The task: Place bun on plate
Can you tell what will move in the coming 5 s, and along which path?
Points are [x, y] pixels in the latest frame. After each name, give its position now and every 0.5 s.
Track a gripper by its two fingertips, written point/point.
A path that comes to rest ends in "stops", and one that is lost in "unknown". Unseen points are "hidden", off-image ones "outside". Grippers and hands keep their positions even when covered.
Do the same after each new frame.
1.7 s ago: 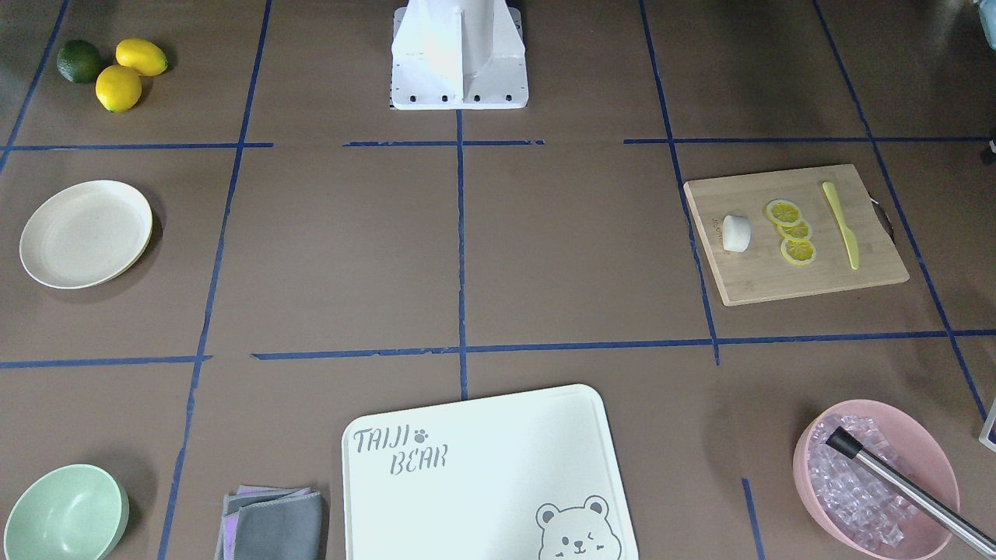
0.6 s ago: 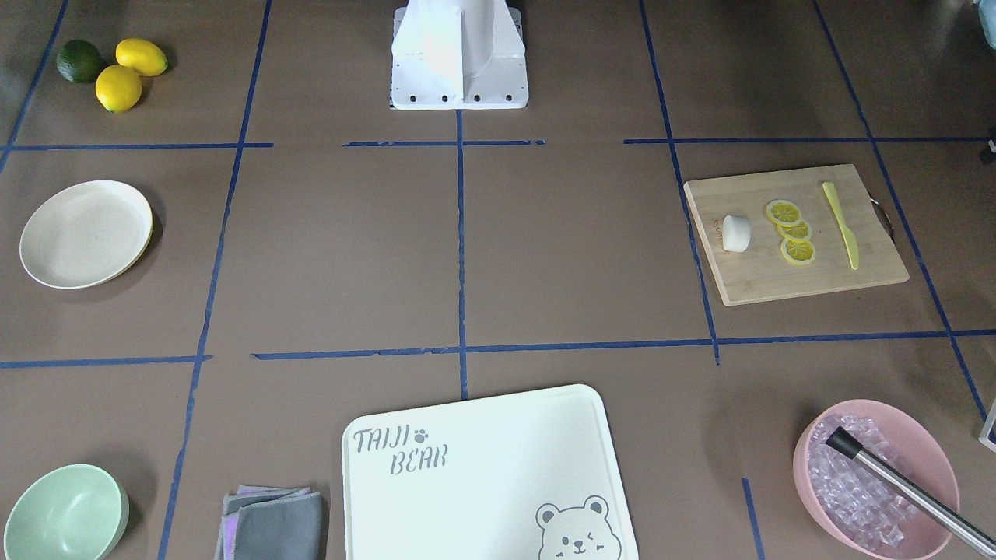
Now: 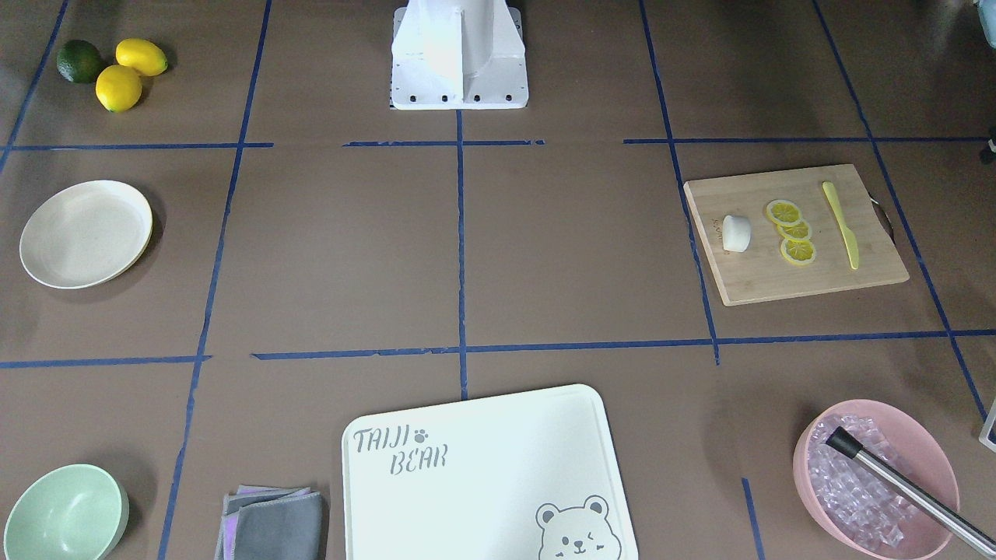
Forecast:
round white plate: [86, 235] [86, 235] [86, 235] [97, 236] [138, 241] [262, 248] [415, 253] [452, 249] [469, 247] stops
robot's left gripper: outside/[984, 160] outside/[985, 161] outside/[985, 161] outside/[985, 161] outside/[985, 161] outside/[985, 161] outside/[985, 161] outside/[985, 161] outside/[985, 161] outside/[986, 163] outside/[992, 185]
robot's right gripper: outside [39, 234]/outside [46, 233]/[4, 239] [36, 238]/[32, 238] [77, 237]/[74, 237] [213, 258]/[211, 258] [362, 247]/[359, 247] [403, 238]/[400, 238] [413, 239]/[397, 239] [308, 265]/[248, 268] [49, 267]/outside

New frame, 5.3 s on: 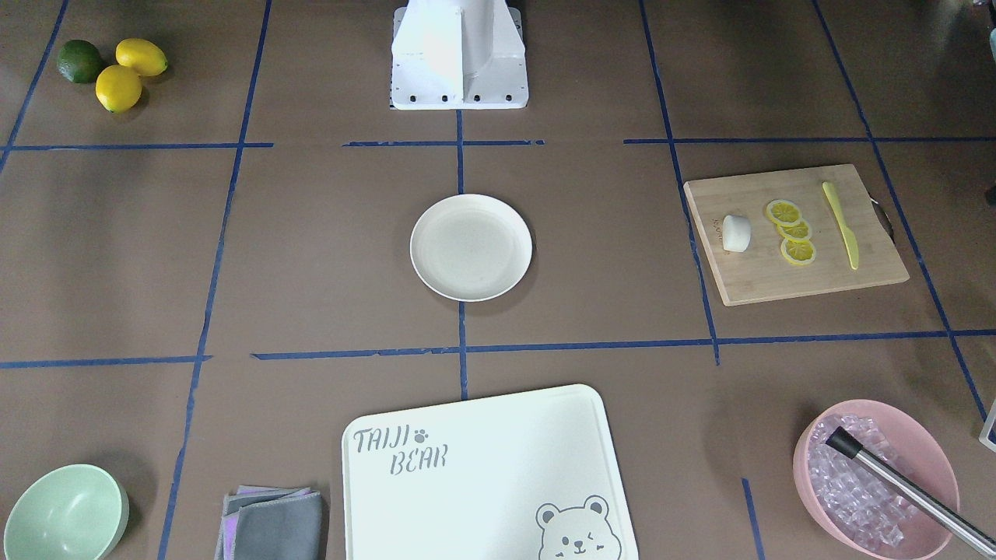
small white bun: [736, 233] [736, 233] [736, 233] [736, 233] [725, 238] [708, 244] [673, 248] [553, 244] [483, 239] [468, 235] [468, 235]
robot's left gripper: outside/[990, 201] outside/[941, 217] [852, 238]/[797, 231] [773, 235]/[722, 227] [765, 237]/[718, 229] [738, 238]/[727, 236] [682, 249]/[672, 248] [549, 243]/[538, 243] [480, 235]/[468, 236] [483, 228]/[449, 228] [509, 238]/[456, 236]

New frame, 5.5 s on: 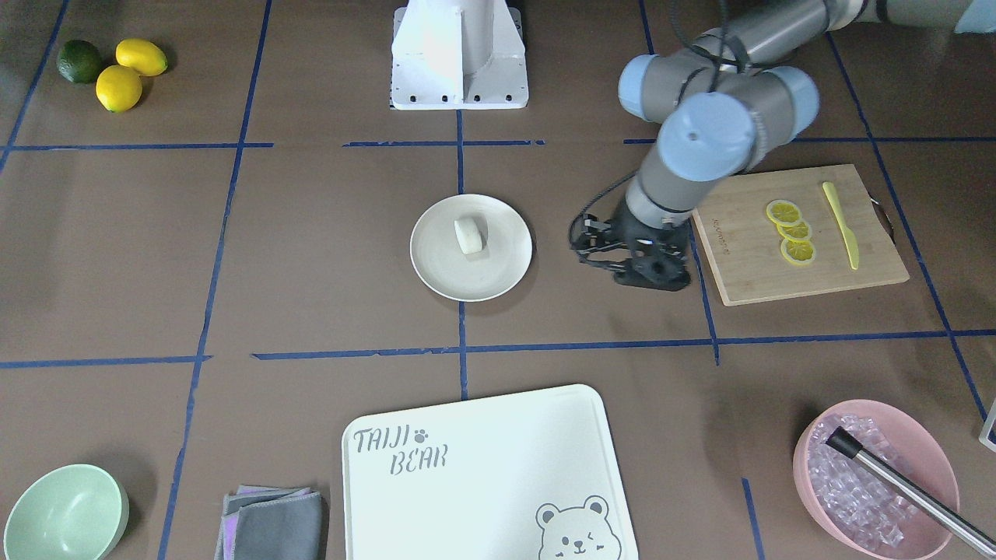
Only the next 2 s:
robot's left gripper: [688, 268]/[632, 258] [928, 257]/[866, 242] outside/[990, 192] outside outside

